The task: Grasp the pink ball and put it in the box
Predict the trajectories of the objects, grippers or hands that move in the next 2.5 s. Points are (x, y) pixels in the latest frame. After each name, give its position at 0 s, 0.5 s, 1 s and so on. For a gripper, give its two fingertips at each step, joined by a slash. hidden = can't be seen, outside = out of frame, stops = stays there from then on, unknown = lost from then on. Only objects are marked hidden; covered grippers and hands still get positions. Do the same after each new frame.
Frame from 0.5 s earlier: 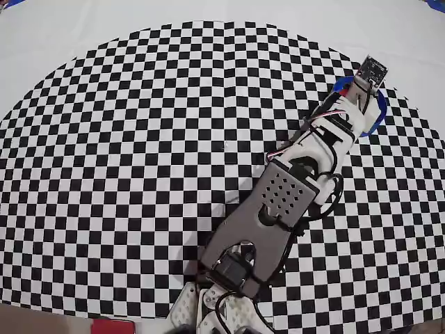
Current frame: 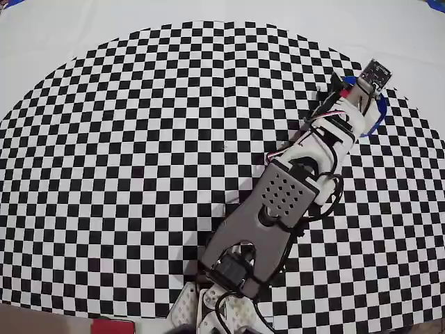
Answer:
gripper: (388, 75)/(362, 58) (373, 43)/(353, 15) (291, 48)/(291, 48) (238, 112)/(238, 112) (218, 141)/(218, 141) (215, 149)/(215, 149)

